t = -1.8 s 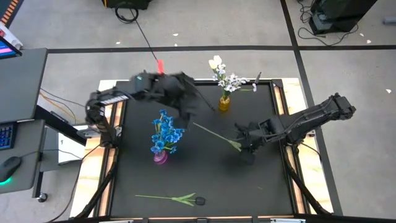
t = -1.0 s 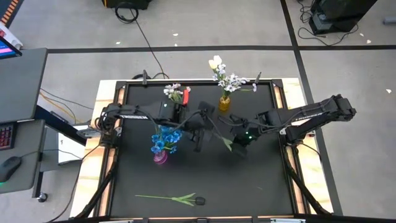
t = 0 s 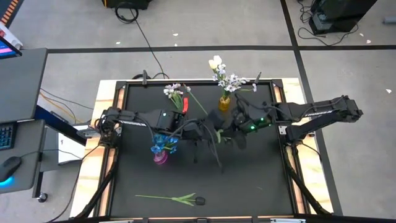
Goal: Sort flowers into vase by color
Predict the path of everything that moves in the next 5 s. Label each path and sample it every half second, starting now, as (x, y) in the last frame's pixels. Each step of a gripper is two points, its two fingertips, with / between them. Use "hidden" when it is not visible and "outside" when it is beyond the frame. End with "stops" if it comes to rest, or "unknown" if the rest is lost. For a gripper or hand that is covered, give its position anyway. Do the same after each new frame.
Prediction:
black tulip with green stem: (212, 119) (212, 119) (212, 118) (212, 117) (212, 116) (212, 115) (212, 115) (214, 116) (228, 129) (221, 138) (187, 140)
left gripper: (220, 126)/(210, 141) (221, 126)/(211, 140) (223, 125)/(212, 138) (222, 125)/(214, 134) (221, 125)/(216, 130) (220, 125)/(217, 128) (221, 124)/(218, 127) (222, 123)/(220, 126) (230, 131)/(228, 134) (215, 135)/(213, 138) (177, 136)/(175, 138)
right gripper: (222, 131)/(220, 134) (222, 130)/(221, 133) (223, 130)/(222, 133) (223, 130)/(222, 133) (223, 130)/(222, 133) (223, 128)/(222, 133) (225, 124)/(224, 134) (234, 121)/(235, 130) (244, 113)/(246, 123) (249, 110)/(250, 121) (250, 111)/(251, 122)

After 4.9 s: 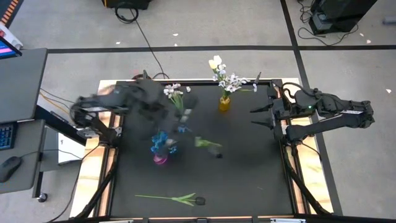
black tulip with green stem: (201, 140) (157, 155) (147, 168) (154, 176) (151, 190) (141, 175) (142, 162) (144, 159) (149, 158) (152, 157) (158, 153)
left gripper: (191, 136)/(189, 138) (155, 149)/(153, 151) (149, 162)/(147, 164) (154, 170)/(151, 172) (152, 185)/(149, 187) (143, 173)/(141, 175) (141, 161)/(139, 164) (145, 158)/(144, 160) (150, 156)/(149, 159) (153, 156)/(152, 159) (155, 150)/(154, 154)
right gripper: (250, 111)/(251, 122) (247, 112)/(249, 122) (243, 113)/(245, 123) (241, 113)/(241, 123) (241, 113)/(241, 123) (240, 112)/(241, 122) stops

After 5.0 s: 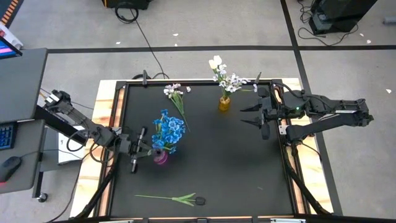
left gripper: (155, 150)/(154, 154) (159, 147)/(156, 155) (154, 154)/(149, 162) (148, 161)/(143, 169) (151, 173)/(144, 181) (158, 187)/(150, 196) (167, 193)/(158, 204) (172, 193)/(163, 205) (173, 194)/(165, 205) (177, 195)/(170, 205) (179, 196)/(174, 203)
right gripper: (239, 110)/(240, 120) (239, 111)/(240, 121) (240, 111)/(240, 121) (240, 111)/(241, 121) (240, 112)/(241, 122) (241, 113)/(242, 123) (242, 115)/(243, 125) stops

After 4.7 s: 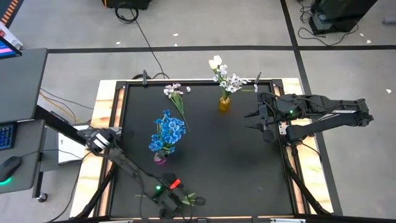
black tulip with green stem: (176, 199) (177, 199) (177, 198) (172, 196) (166, 194) (160, 190) (156, 184) (152, 171) (147, 159) (131, 139) (121, 126)
left gripper: (179, 195)/(173, 204) (179, 196)/(175, 202) (179, 197)/(177, 200) (173, 195)/(172, 197) (165, 192)/(165, 194) (158, 188)/(158, 190) (151, 180)/(152, 182) (145, 168)/(146, 170) (142, 159)/(143, 161) (131, 143)/(131, 146) (122, 128)/(122, 131)

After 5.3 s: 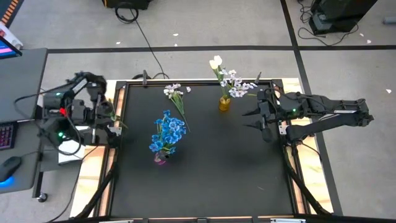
black tulip with green stem: (115, 118) (115, 133) (114, 144) (115, 143) (120, 134) (127, 122) (127, 122) (125, 124) (125, 124) (132, 123) (137, 131)
left gripper: (116, 120)/(116, 122) (115, 135)/(114, 138) (113, 145)/(111, 147) (113, 143)/(112, 146) (119, 135)/(119, 138) (127, 125)/(127, 128) (127, 125)/(127, 127) (125, 127)/(126, 129) (125, 126)/(126, 129) (130, 126)/(131, 129) (135, 132)/(134, 135)
right gripper: (242, 115)/(243, 125) (239, 113)/(240, 123) (231, 115)/(233, 125) (227, 118)/(229, 128) (226, 119)/(227, 128) stops

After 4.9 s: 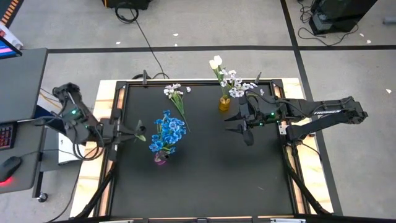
black tulip with green stem: (139, 133) (127, 127) (125, 136) (130, 140) (132, 141) (134, 142) (136, 143) (139, 145) (141, 146) (143, 146) (145, 147)
left gripper: (137, 133)/(137, 136) (126, 129)/(125, 131) (123, 136)/(122, 139) (126, 140)/(125, 143) (128, 141)/(127, 143) (129, 142)/(128, 144) (132, 143)/(131, 146) (134, 144)/(134, 147) (137, 145)/(136, 148) (139, 145)/(138, 150) (142, 146)/(140, 151)

